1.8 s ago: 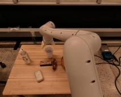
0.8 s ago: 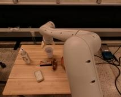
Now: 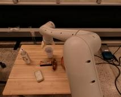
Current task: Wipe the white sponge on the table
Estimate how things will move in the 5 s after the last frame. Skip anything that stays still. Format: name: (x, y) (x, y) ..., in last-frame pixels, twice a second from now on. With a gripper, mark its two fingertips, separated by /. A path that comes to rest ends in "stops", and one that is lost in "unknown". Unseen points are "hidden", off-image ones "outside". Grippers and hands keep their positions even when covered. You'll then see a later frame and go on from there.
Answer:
robot's right gripper: (43, 48)/(54, 45) (43, 48)/(54, 45) (43, 48)/(54, 44) (39, 53)/(51, 48) (34, 64)/(47, 58) (30, 74)/(43, 66) (30, 75)/(42, 68) (31, 75)/(43, 69) (32, 76)/(42, 70) (35, 73)/(39, 71) (37, 70)/(38, 70)

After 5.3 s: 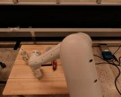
white sponge: (37, 73) (32, 75) (31, 77) (38, 76) (37, 75) (35, 74) (34, 73) (30, 77) (35, 76) (37, 74) (38, 72)
robot's right gripper: (36, 69)/(37, 69) (30, 71)/(30, 71) (28, 74)/(29, 73) (36, 72)/(37, 72) (41, 69)/(42, 69) (40, 66)/(40, 66) (32, 69)/(33, 69) (27, 73)/(28, 73) (32, 73)/(33, 72) (39, 71)/(40, 70) (40, 67)/(40, 67)

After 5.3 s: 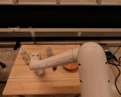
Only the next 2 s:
white sponge: (39, 71) (36, 70) (34, 70) stops
robot's right gripper: (35, 68)/(39, 65) (27, 72)/(38, 64) (27, 72)/(37, 63) (27, 72)/(37, 63) (27, 71)/(38, 63)

